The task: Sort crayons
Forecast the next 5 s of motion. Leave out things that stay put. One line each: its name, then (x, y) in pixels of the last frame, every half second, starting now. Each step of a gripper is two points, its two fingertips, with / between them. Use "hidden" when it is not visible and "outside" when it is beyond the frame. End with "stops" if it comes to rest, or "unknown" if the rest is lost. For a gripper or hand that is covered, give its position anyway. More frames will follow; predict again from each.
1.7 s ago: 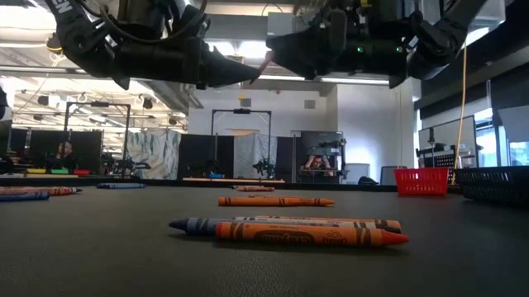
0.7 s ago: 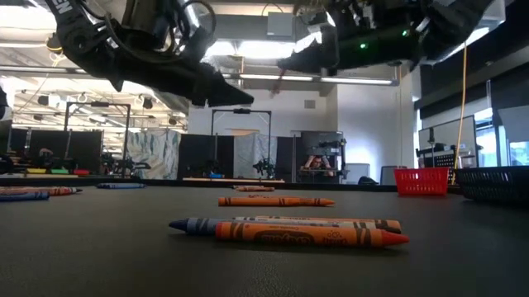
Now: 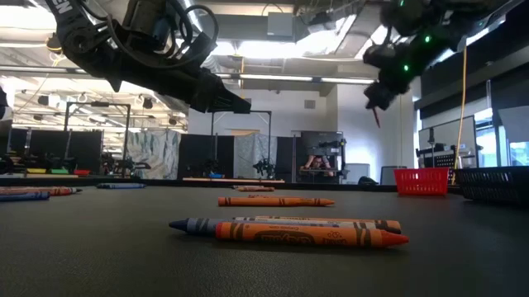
left gripper: (250, 106)/(249, 111) (251, 107)/(249, 111) (251, 107)/(249, 111) (252, 105)/(249, 111) (249, 116)/(246, 120) (246, 142)/(242, 145) (246, 159)/(242, 160) (246, 176)/(242, 176) (246, 190)/(242, 188) (246, 190)/(242, 189) (247, 181)/(244, 181)
right gripper: (366, 106)/(371, 107) (386, 137)/(392, 136) (405, 168)/(412, 164) (376, 151)/(384, 148) (304, 102)/(309, 105) (288, 92)/(292, 95) (287, 89)/(291, 93) stops

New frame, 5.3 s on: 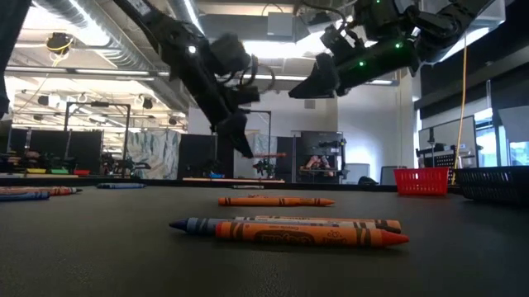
red crayon: (266, 156) (267, 144) (266, 104) (268, 98) (269, 92) (271, 91) (328, 105) (385, 131) (409, 159) hidden hidden
left gripper: (252, 156)/(249, 157) (249, 149)/(246, 151) (250, 113)/(248, 116) (253, 107)/(251, 110) (256, 100)/(254, 103) (255, 101)/(252, 104) (252, 109)/(249, 113) stops
right gripper: (288, 92)/(293, 97) (287, 96)/(291, 99) (284, 76)/(283, 85) (278, 78)/(279, 86) (273, 81)/(275, 86) (275, 82)/(278, 87) (328, 98)/(332, 102) (382, 127)/(386, 128) (405, 151)/(409, 152) (405, 165)/(411, 161) (367, 133)/(373, 133)

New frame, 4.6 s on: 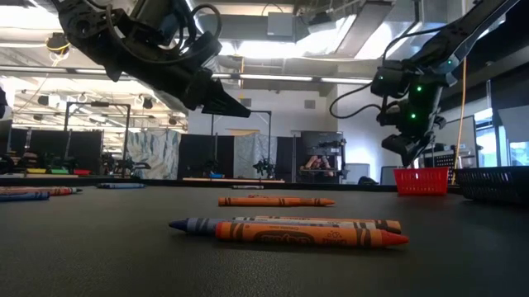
black crayon: (248, 187) (248, 187) (248, 187) (248, 187) (248, 187) (248, 187) (248, 187) (248, 187) (248, 186) (251, 175) (256, 139)
left gripper: (250, 112)/(248, 116) (252, 108)/(249, 114) (251, 107)/(247, 114) (237, 125)/(233, 130) (223, 143)/(219, 145) (238, 165)/(226, 170) (243, 185)/(234, 185) (243, 189)/(237, 188) (243, 187)/(239, 187) (246, 175)/(242, 175) (253, 139)/(249, 141)
right gripper: (404, 167)/(411, 163) (358, 125)/(364, 126) (318, 91)/(324, 96) (306, 90)/(310, 95) (293, 88)/(297, 94) (292, 93)/(296, 99) (293, 94)/(297, 100) (293, 93)/(297, 99) (293, 94)/(297, 99) (294, 97)/(299, 103) (297, 100)/(304, 106)

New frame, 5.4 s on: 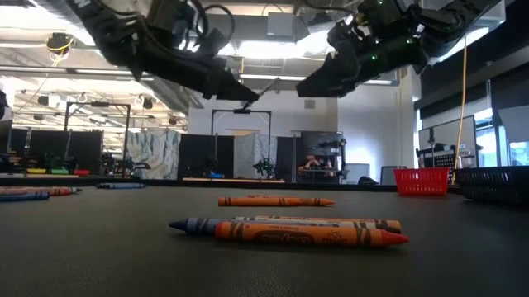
black crayon: (261, 93) (263, 80) (265, 67) (265, 64) (265, 64) (265, 65) (266, 65) (271, 66) (328, 81) (411, 110) (482, 140)
left gripper: (259, 97)/(256, 100) (263, 81)/(260, 84) (267, 65)/(265, 69) (268, 62)/(265, 66) (268, 62)/(265, 66) (268, 63)/(265, 67) (267, 63)/(265, 67) (265, 66)/(263, 71) (253, 74)/(251, 79) (247, 79)/(245, 84) (247, 78)/(245, 83)
right gripper: (295, 87)/(298, 95) (282, 68)/(286, 76) (269, 48)/(274, 58) (265, 45)/(270, 54) (265, 46)/(270, 54) (265, 48)/(270, 55) (267, 51)/(270, 59) (270, 48)/(274, 54) (322, 65)/(327, 70) (398, 99)/(404, 101) (459, 132)/(467, 130)

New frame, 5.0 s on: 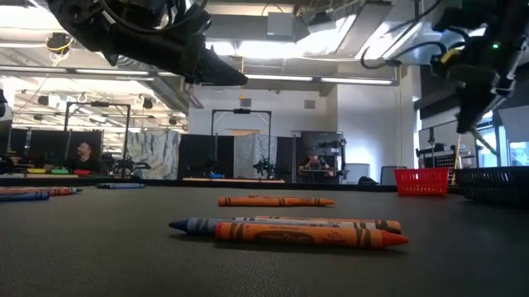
black crayon: (482, 140) (505, 149) hidden hidden hidden hidden hidden hidden hidden hidden hidden
red crayon: (279, 198) (279, 198) (279, 198) (279, 198) (279, 198) (279, 198) (279, 198) (281, 198) (285, 198) (289, 197) (312, 164)
left gripper: (247, 78)/(245, 83) (248, 78)/(246, 83) (248, 78)/(246, 83) (247, 81)/(244, 87) (245, 89)/(243, 95) (247, 98)/(244, 103) (248, 128)/(244, 133) (248, 136)/(244, 141) (248, 137)/(244, 142) (248, 138)/(244, 143) (253, 120)/(249, 125)
right gripper: (459, 132)/(467, 130) (478, 144)/(485, 141) (482, 157)/(491, 154) (464, 155)/(472, 151) (405, 135)/(412, 133) (338, 124)/(344, 126) (293, 158)/(299, 162) (285, 175)/(291, 178) (285, 185)/(292, 186) (284, 194)/(292, 195) (305, 164)/(312, 165)

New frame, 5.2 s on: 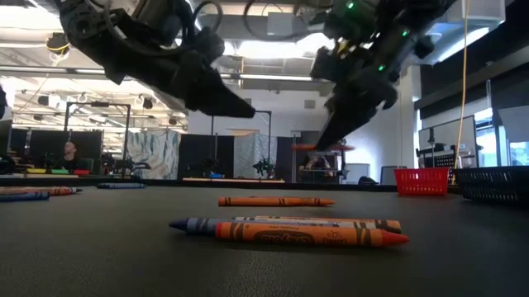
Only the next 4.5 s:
red crayon: (323, 148) (362, 116) (396, 139) (422, 158) hidden hidden hidden hidden hidden hidden
left gripper: (255, 111)/(252, 116) (250, 97)/(249, 104) (250, 97)/(249, 104) (250, 97)/(249, 104) (250, 97)/(249, 104) (249, 100)/(248, 109) stops
right gripper: (316, 148)/(322, 149) (355, 116)/(360, 116) (389, 141)/(394, 140) (416, 162)/(422, 159) (412, 165)/(420, 160) (364, 139)/(369, 141) (320, 143)/(325, 147) (296, 174)/(304, 175) (294, 183)/(301, 181) (296, 194)/(309, 195)

